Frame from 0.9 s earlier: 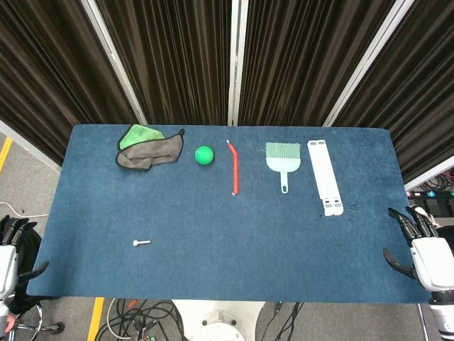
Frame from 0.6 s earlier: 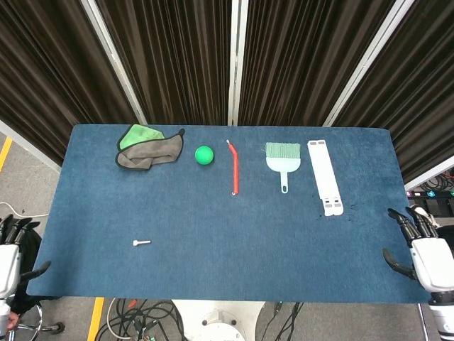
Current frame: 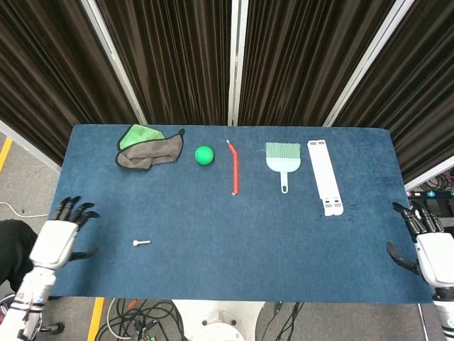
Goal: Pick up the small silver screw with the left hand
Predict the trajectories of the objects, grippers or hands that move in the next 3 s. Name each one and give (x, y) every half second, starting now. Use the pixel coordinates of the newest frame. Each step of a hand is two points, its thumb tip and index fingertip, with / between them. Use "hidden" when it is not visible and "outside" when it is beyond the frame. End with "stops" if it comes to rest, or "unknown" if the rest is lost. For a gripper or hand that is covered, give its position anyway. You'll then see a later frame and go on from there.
small silver screw: (142, 243) (142, 243) (142, 243) (142, 242) (143, 241) (144, 236) (139, 232)
left robot hand: (97, 249)/(99, 216) (138, 256)/(140, 232) (145, 247)/(146, 232) (146, 245)/(146, 236) (147, 243)/(146, 238) (148, 238)/(146, 233) (143, 234)/(141, 228)

